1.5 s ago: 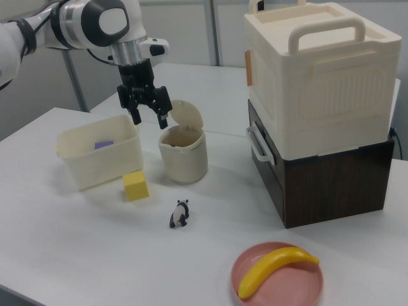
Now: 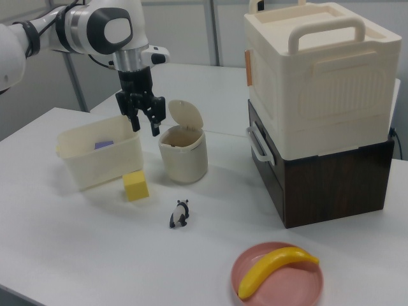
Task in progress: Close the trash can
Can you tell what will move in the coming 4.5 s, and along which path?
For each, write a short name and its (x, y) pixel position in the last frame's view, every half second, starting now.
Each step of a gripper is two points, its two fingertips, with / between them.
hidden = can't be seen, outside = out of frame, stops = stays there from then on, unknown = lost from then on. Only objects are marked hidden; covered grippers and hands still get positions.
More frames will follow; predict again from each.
small cream trash can: (184, 145) (184, 145) (184, 145) (184, 145) (184, 145) (184, 149) (183, 154) stops
gripper: (157, 135)/(139, 131) (151, 128)/(149, 128) (163, 104)/(162, 104) (176, 91)/(176, 91) (182, 92)/(182, 92) (182, 115)/(182, 115) (178, 137)/(177, 137) (174, 139)/(174, 139) (152, 143)/(141, 142) (153, 137)/(126, 133)

